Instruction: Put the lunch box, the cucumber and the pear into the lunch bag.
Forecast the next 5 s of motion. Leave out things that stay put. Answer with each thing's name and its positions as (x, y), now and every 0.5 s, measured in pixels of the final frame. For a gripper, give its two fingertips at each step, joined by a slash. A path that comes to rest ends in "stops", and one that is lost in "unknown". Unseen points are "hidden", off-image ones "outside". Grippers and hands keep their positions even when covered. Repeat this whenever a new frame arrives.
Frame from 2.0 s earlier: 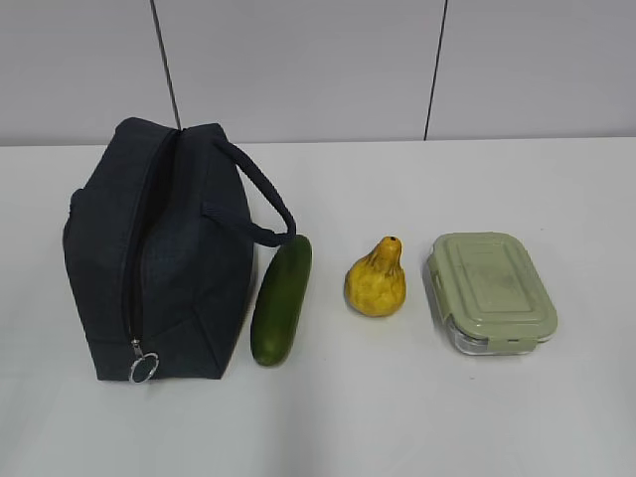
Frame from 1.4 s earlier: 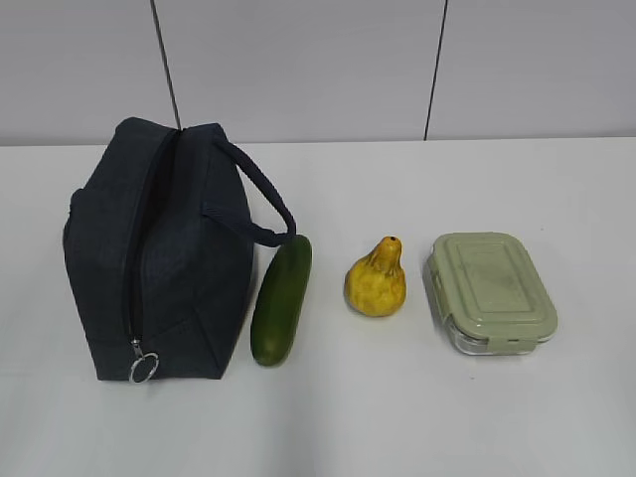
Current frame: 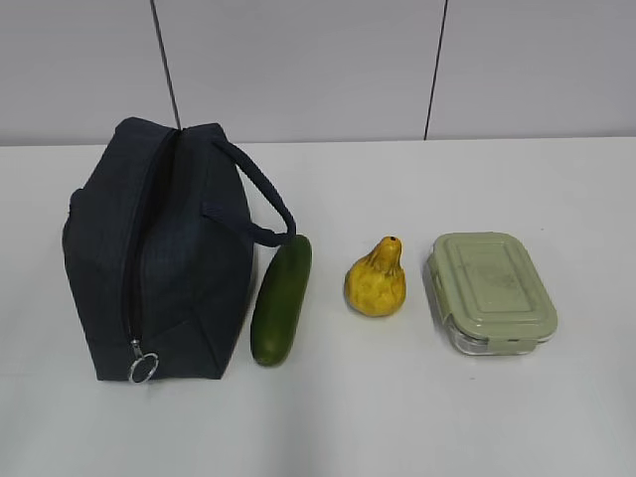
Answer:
robot's right gripper: outside outside outside (583, 146)/outside (562, 180)/(607, 191) (547, 253)/(577, 268) (557, 242)/(575, 259) (553, 238)/(569, 254) (557, 250)/(587, 271) (551, 250)/(582, 269) (544, 266)/(569, 284)

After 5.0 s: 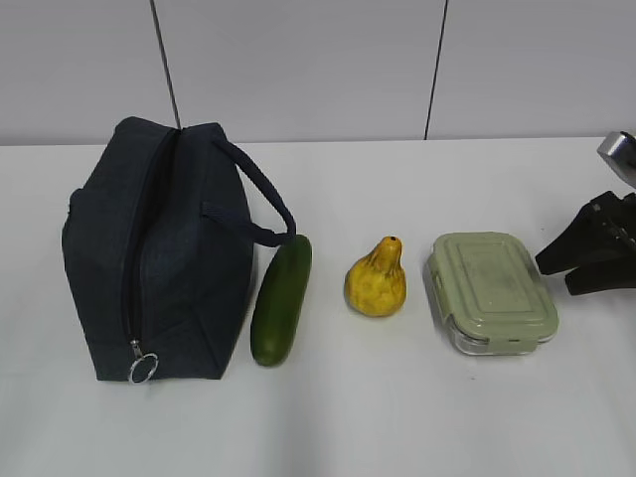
green-lidded lunch box: (491, 292) (491, 292) (485, 293) (480, 291) (480, 291) (478, 292) (475, 293) stops
robot's right gripper: (544, 266)/(569, 284) (518, 265)/(546, 282) (510, 293)/(539, 306) (487, 291)/(511, 310) (494, 278)/(517, 295) (494, 278)/(517, 295) (497, 279)/(512, 292) (496, 286)/(519, 305) (492, 280)/(514, 298) (492, 279)/(510, 295) (492, 277)/(506, 291)

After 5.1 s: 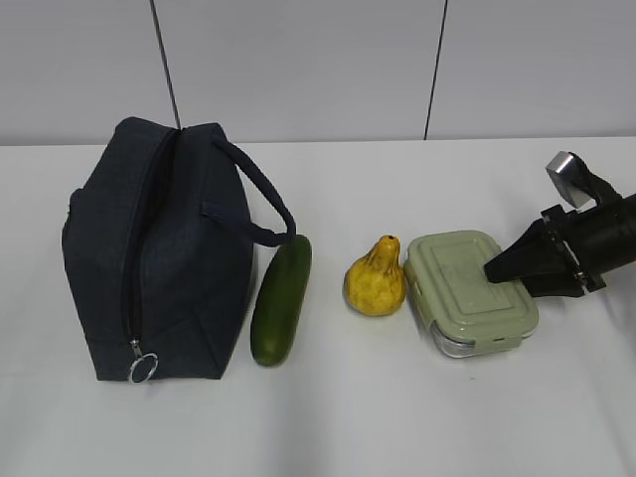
green-lidded lunch box: (471, 292) (471, 292) (471, 292) (471, 292) (471, 292) (471, 292) (471, 292) (471, 292) (471, 292) (475, 290) (479, 280)
robot's left gripper: outside outside outside outside outside outside/(11, 238) (53, 209)/(75, 205) (81, 229)/(100, 223) (103, 238)/(103, 238) stops
robot's right gripper: (492, 277)/(506, 291) (492, 277)/(505, 290) (492, 276)/(505, 289) (492, 276)/(505, 289) (492, 276)/(505, 289) (492, 276)/(505, 289) (492, 276)/(505, 289) (492, 276)/(505, 289) (492, 276)/(505, 289) (492, 275)/(506, 288) (501, 264)/(515, 276)

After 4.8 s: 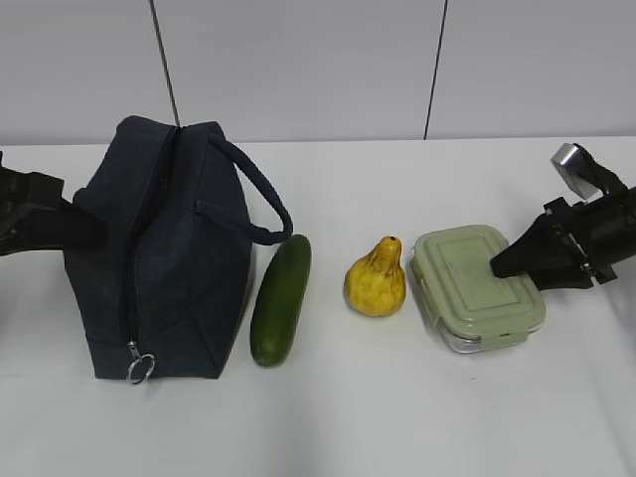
green-lidded lunch box: (478, 287) (480, 272) (478, 263) (477, 242) (478, 205) (419, 166) (331, 127) (237, 99) (149, 105) (147, 123) (159, 142)
robot's right gripper: (497, 270)/(511, 282) (500, 256)/(514, 267) (496, 249)/(511, 263) (501, 227)/(516, 242) (500, 185)/(514, 202) (447, 166)/(460, 184) (363, 107)/(376, 129) (265, 83)/(282, 109) (187, 90)/(211, 113) (187, 111)/(208, 133) (192, 128)/(214, 148)

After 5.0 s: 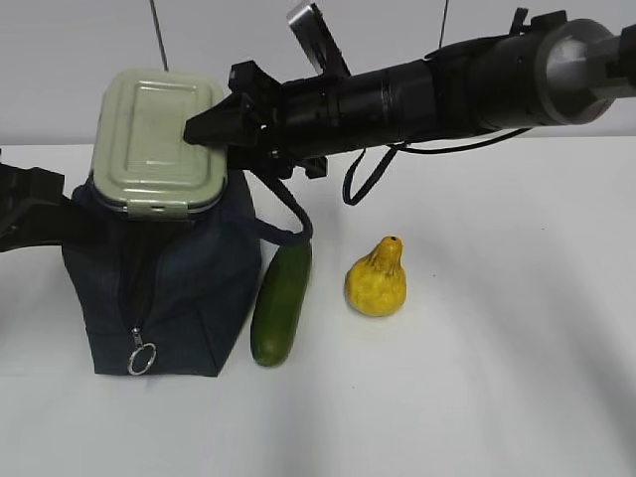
green-lidded lunch box: (160, 143) (184, 191) (196, 215) (197, 218) (195, 229) (180, 243) (168, 255) (163, 256) stops
green cucumber: (280, 300) (291, 301) (297, 301) stops
robot's right gripper: (192, 132)/(215, 151) (205, 170)/(229, 183) (229, 194)/(254, 202) (229, 198)/(255, 204) (217, 214)/(244, 220) (204, 201)/(241, 210) (207, 137)/(245, 142) (335, 164)/(374, 154) (370, 229)/(411, 218) (365, 262)/(405, 251) (372, 264)/(400, 256)

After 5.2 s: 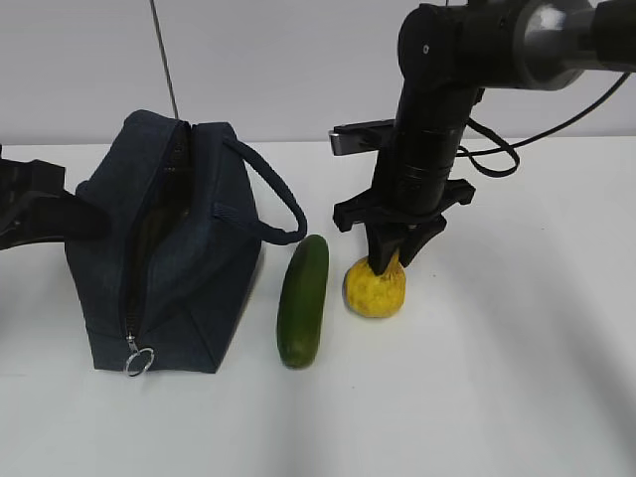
yellow pear: (376, 282) (357, 203) (279, 124) (201, 153) (156, 174) (156, 167) (178, 173) (194, 180) (185, 193) (177, 205) (175, 208)
robot's right gripper: (377, 264)/(396, 259) (359, 196)/(376, 192) (296, 67)/(315, 68) (200, 148)/(219, 145) (170, 162)/(189, 160) (156, 125)/(176, 124) (220, 131)/(239, 127) (205, 154)/(225, 150) (196, 141)/(236, 134) (256, 57)/(303, 51) (295, 162)/(344, 154)

